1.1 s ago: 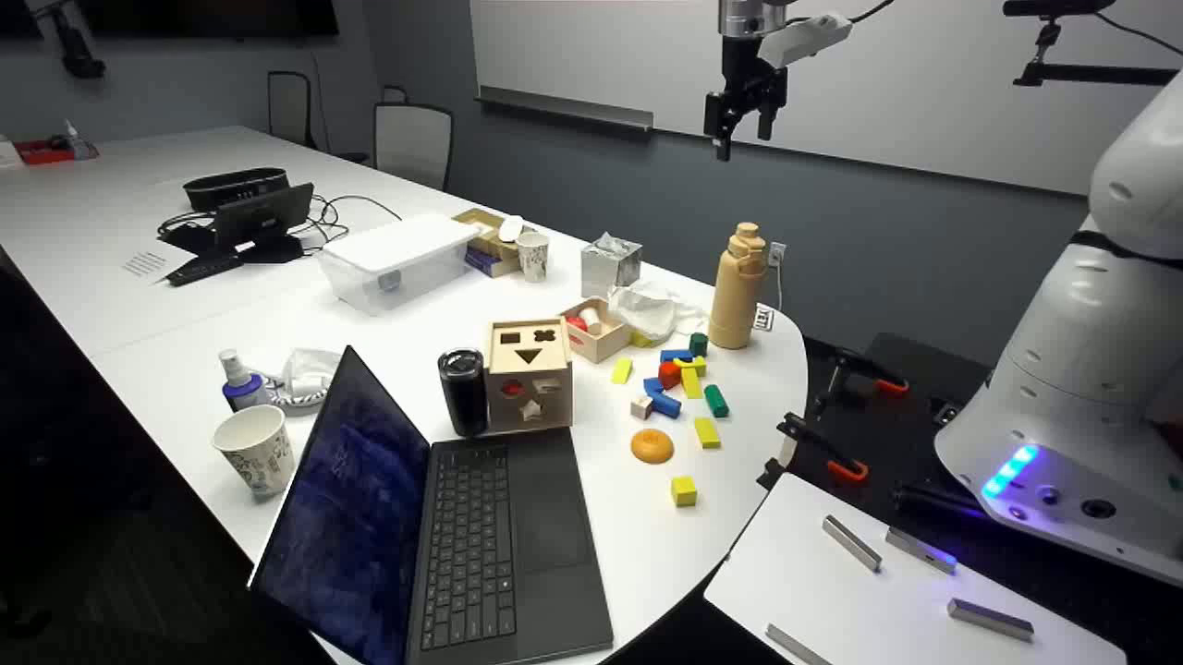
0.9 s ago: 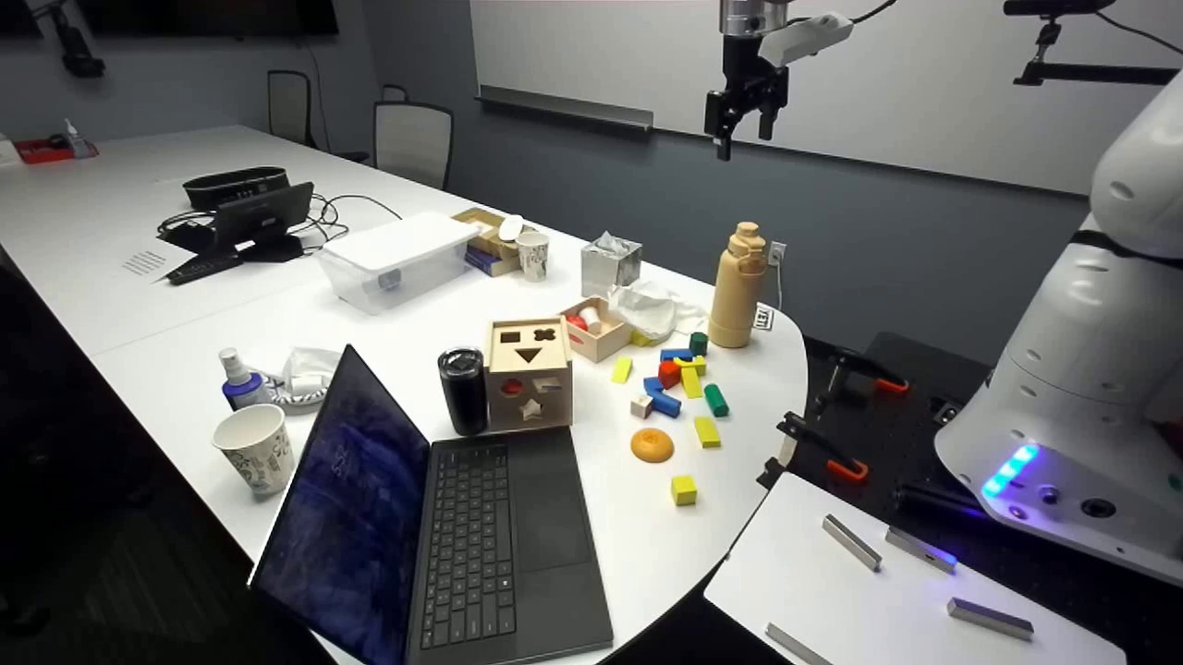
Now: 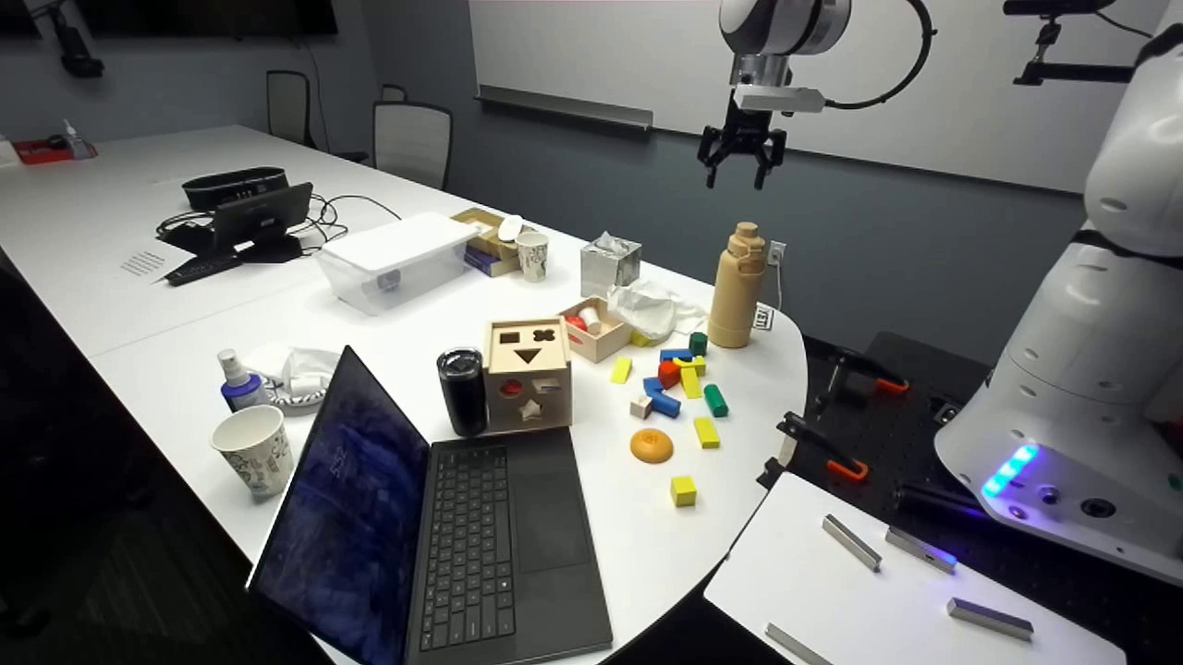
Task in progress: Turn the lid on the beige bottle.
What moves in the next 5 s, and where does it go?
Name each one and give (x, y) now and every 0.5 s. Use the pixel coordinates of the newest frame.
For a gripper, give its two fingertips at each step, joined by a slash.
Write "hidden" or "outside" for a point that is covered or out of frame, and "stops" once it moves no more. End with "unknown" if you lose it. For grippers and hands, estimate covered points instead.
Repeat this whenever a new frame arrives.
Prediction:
gripper: (755, 189)/(711, 188) (759, 206)/(716, 202) (763, 226)/(720, 220) (756, 233)/(729, 230) (758, 234)/(737, 231) (758, 235)/(737, 231) (758, 236)/(737, 231) (759, 236)/(740, 231) (758, 237)/(739, 232) (762, 237)/(737, 230) (769, 222)/(731, 212)

